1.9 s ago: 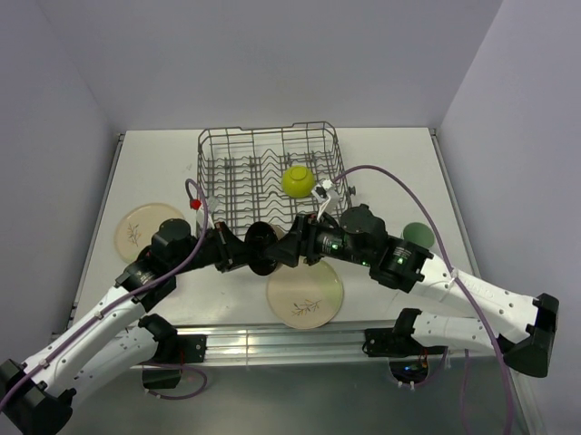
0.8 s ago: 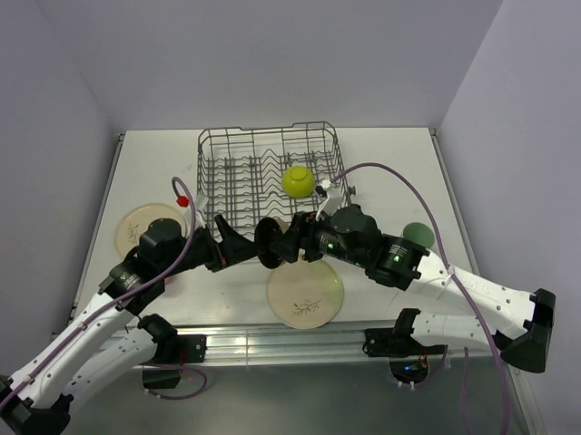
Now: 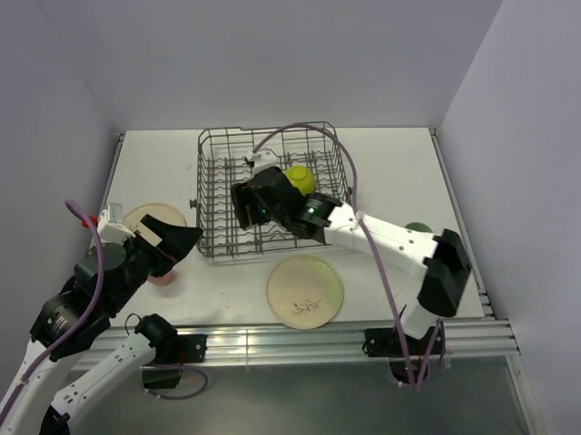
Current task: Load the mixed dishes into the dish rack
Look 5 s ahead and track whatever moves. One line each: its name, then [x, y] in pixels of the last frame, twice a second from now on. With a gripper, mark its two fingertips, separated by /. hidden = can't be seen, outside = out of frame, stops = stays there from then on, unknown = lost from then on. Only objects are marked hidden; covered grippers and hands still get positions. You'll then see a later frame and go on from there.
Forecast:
brown bowl with black interior: [251, 205] hidden [245, 180] [245, 180] [245, 181] [245, 184] [245, 187] hidden hidden hidden [246, 202]
robot's left gripper: [180, 245]/[200, 228] [173, 245]/[194, 228] [169, 246]/[190, 230] [168, 246]/[189, 230] [167, 247]/[188, 231] [167, 247]/[188, 231] [167, 246]/[188, 230] [168, 244]/[189, 229] [175, 247]/[198, 231] [166, 246]/[190, 225] [207, 245]/[233, 230]
robot's right gripper: [237, 211]/[260, 202] [231, 190]/[252, 180] [240, 187]/[257, 175] [243, 186]/[256, 172] [243, 189]/[256, 175] [241, 192]/[254, 177] [241, 195]/[254, 179] [236, 206]/[253, 185] [234, 209]/[253, 188] [252, 209]/[279, 194] [348, 215]/[372, 216]

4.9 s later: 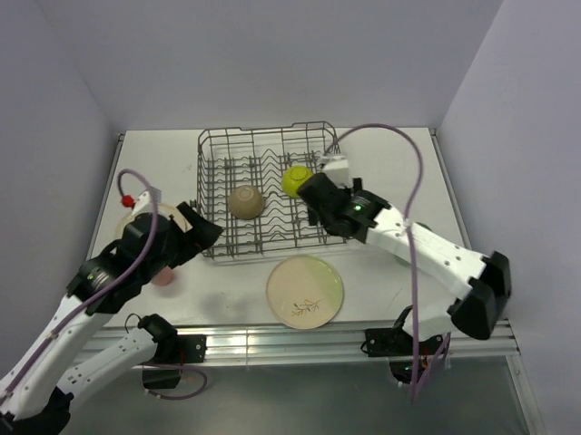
pale green cup: [415, 244] [415, 244] [415, 244] [415, 244] [386, 191] [333, 200] [286, 208] [281, 206] [276, 204] [275, 197] [261, 157]
robot's left gripper: [195, 244]/[220, 228] [219, 239]/[244, 227] [223, 238]/[248, 227] [225, 238]/[250, 228] [248, 230]/[271, 220] [253, 221]/[260, 210] [255, 221]/[258, 213] [256, 218]/[254, 210] [257, 220]/[253, 211] [257, 213]/[257, 205] [237, 169]/[249, 158]
robot's right gripper: [320, 211]/[350, 208] [380, 226]/[402, 230] [392, 228]/[413, 234] [402, 236]/[402, 236] [379, 180]/[379, 180] [318, 192]/[318, 192] [301, 194]/[301, 194] [297, 194]/[297, 194] [293, 190]/[293, 190] [293, 187]/[293, 188] [309, 167]/[326, 177]

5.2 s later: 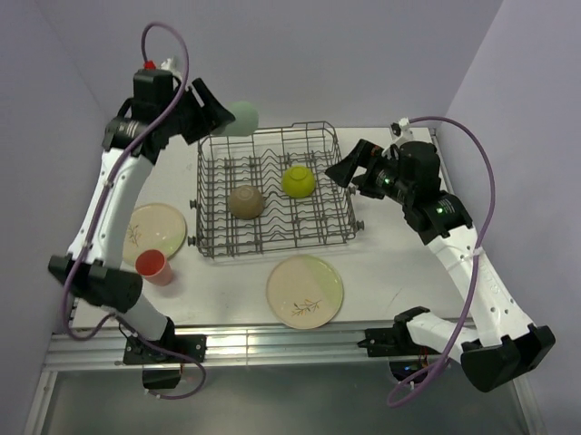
pale green cup: [234, 120] [220, 140] [222, 157] stops
pink cup: [155, 267] [155, 267] [155, 267] [155, 267] [155, 267] [155, 267] [155, 267] [155, 267] [154, 268] [147, 273] [168, 274]
robot's left gripper: [214, 129]/[233, 118] [205, 141]/[225, 133] [209, 157]/[229, 150] [208, 162]/[231, 155] [202, 155]/[229, 146] [113, 178]/[142, 153] [102, 234]/[127, 203] [76, 226]/[102, 192] [75, 225]/[102, 192] [78, 225]/[106, 192] [86, 223]/[113, 191]
robot's right gripper: [328, 171]/[352, 179] [330, 182]/[357, 188] [330, 186]/[357, 192] [329, 187]/[356, 193] [326, 192]/[353, 197] [251, 231]/[274, 222] [176, 264]/[197, 256] [165, 260]/[184, 260] [156, 261]/[171, 262] [167, 267]/[167, 267] [186, 267]/[186, 267]

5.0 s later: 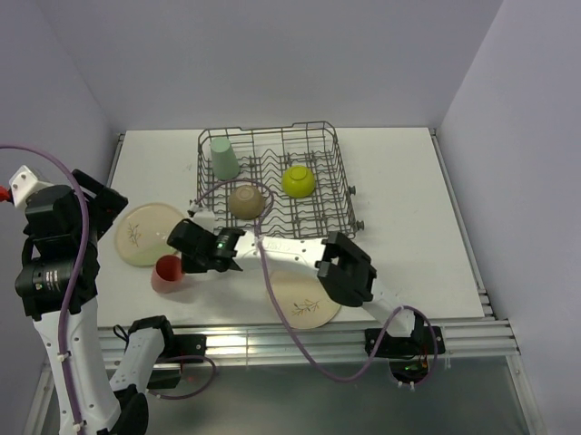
pink cup: [168, 274] [174, 267] [187, 258] [250, 210] [277, 205] [274, 211] [269, 209] [264, 208] [262, 208] [269, 204] [297, 181]
robot's left gripper: [86, 223]/[113, 191] [96, 220]/[123, 190] [106, 215]/[133, 188] [176, 207]/[194, 192] [224, 209]/[223, 201] [239, 215]/[234, 209] [250, 217]/[242, 212] [255, 218]/[241, 215] [256, 217]/[244, 213] [261, 213]/[256, 207] [278, 178]/[287, 170]
robot's right gripper: [186, 267]/[186, 267] [193, 260]/[193, 260] [208, 250]/[208, 250] [273, 210]/[273, 210] [305, 204]/[305, 204] [303, 209]/[303, 209] [299, 208]/[299, 208] [293, 206]/[293, 206] [290, 206]/[290, 206] [296, 203]/[302, 206] [336, 194]/[363, 205]

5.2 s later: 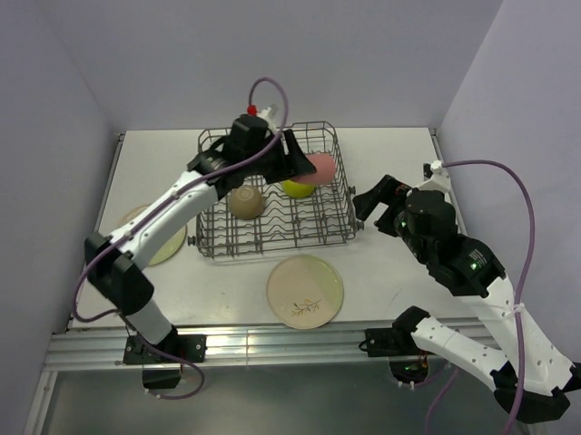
pink cup: [311, 169] [321, 186] [327, 198] [328, 203] stops
cream and green plate with twig motif: [305, 292] [305, 292] [305, 292] [305, 292] [305, 292] [305, 292] [305, 292] [298, 290] [291, 290] [287, 290] [286, 290]
robot's left gripper: [295, 175]/[313, 169] [312, 200]/[333, 200] [315, 201]/[335, 201] [312, 204]/[336, 205] [308, 202]/[338, 202] [269, 184]/[304, 180] [238, 253]/[268, 248] [246, 274]/[273, 270] [247, 286]/[271, 281] [253, 315]/[270, 306] [271, 338]/[288, 329]
robot's right gripper: [357, 198]/[386, 210] [380, 202]/[411, 216] [385, 203]/[415, 217] [380, 209]/[411, 222] [371, 217]/[401, 229] [344, 257]/[370, 265] [322, 289]/[346, 296] [325, 297]/[342, 305] [325, 302]/[325, 302] [323, 299]/[323, 299] [320, 300]/[320, 300]

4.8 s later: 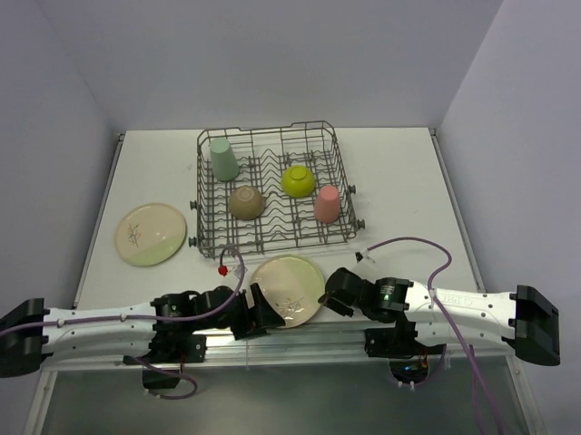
cream and green plate with twig motif: [287, 291] [284, 290] [280, 291] [275, 288] [274, 286] [279, 285] [283, 292] [303, 313] [307, 291] [304, 240] [286, 216]
robot's left gripper: [265, 330]/[284, 321] [269, 341]/[285, 328] [270, 331]/[282, 315] [269, 321]/[275, 309] [268, 315]/[272, 308] [270, 310]/[271, 307] [274, 318]/[276, 315] [288, 335]/[292, 334] [288, 318]/[293, 318] [269, 237]/[274, 238] [260, 173]/[264, 176]
robot's right gripper: [321, 300]/[321, 300] [318, 300]/[318, 300] [312, 303]/[312, 303] [306, 303]/[306, 303] [303, 307]/[303, 307] [305, 313]/[305, 313] [289, 296]/[303, 311] [319, 288]/[332, 301] [340, 278]/[353, 291] [350, 273]/[364, 285] [355, 270]/[369, 282]

